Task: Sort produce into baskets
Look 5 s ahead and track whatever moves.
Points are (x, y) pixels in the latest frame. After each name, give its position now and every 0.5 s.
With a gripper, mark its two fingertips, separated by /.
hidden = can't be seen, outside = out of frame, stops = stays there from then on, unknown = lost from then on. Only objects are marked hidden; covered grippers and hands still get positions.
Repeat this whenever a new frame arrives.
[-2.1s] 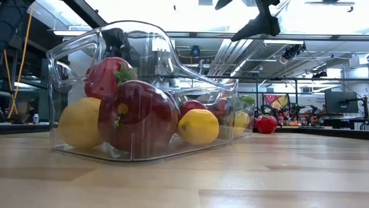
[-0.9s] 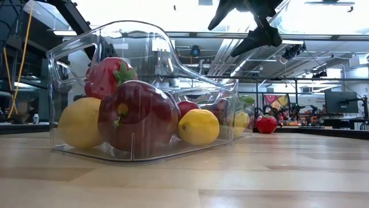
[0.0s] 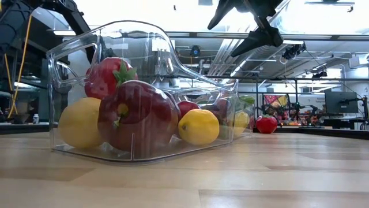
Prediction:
robot's left gripper: (100, 129)/(107, 130) (124, 102)/(130, 101) (172, 29)/(175, 21) outside (204, 16)/(207, 6) (204, 14)/(207, 4) (204, 15)/(207, 5) (203, 16)/(206, 8) (197, 26)/(200, 9) (191, 27)/(197, 6) (164, 16)/outside
robot's right gripper: (210, 30)/(231, 56) outside/(236, 15) outside/(262, 18) outside/(263, 20) outside/(262, 18) outside/(255, 10) outside/(252, 5) outside/(252, 5) outside/(252, 6) outside/(253, 13) (258, 60)/(282, 65)

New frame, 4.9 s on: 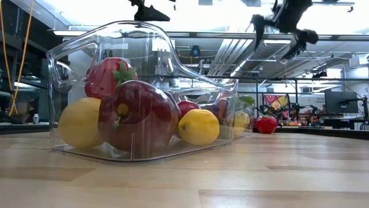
red tomato: (266, 124) (266, 124) (268, 124) (270, 125) (268, 123) (247, 90) (212, 40) (197, 20) (195, 23) (195, 52) (207, 111)
robot's left gripper: (172, 22)/(177, 4) (138, 14)/outside (132, 20)/(136, 4) (131, 21)/(139, 7) (131, 22)/(139, 7) (126, 27)/(134, 15) (128, 32)/(131, 14) (119, 32)/(118, 10) (125, 13)/outside (124, 12)/outside (123, 6)/outside
robot's right gripper: (254, 50)/(277, 59) (259, 84)/(283, 85) (257, 112)/(279, 113) (258, 126)/(280, 127) (257, 131)/(278, 130) (248, 102)/(263, 103) (192, 40)/(205, 58) (175, 5)/(190, 38) (175, 14)/(190, 44) outside/(187, 37) outside/(205, 15)

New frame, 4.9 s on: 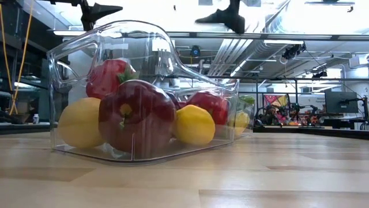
robot's left gripper: (124, 9)/outside (121, 9)/outside (108, 37)/(108, 37) (108, 38)/(108, 38) (108, 39)/(108, 39) (108, 39)/(108, 39) (108, 40)/(108, 40) (100, 73)/(100, 73) (99, 63)/(99, 63) stops
robot's right gripper: outside/(193, 25) outside outside outside outside/(264, 26) (285, 23)/(266, 55) (286, 89)/(286, 118) (292, 66)/(286, 98) (311, 9)/(288, 48) (315, 10)/(290, 49) (294, 39)/(280, 48)

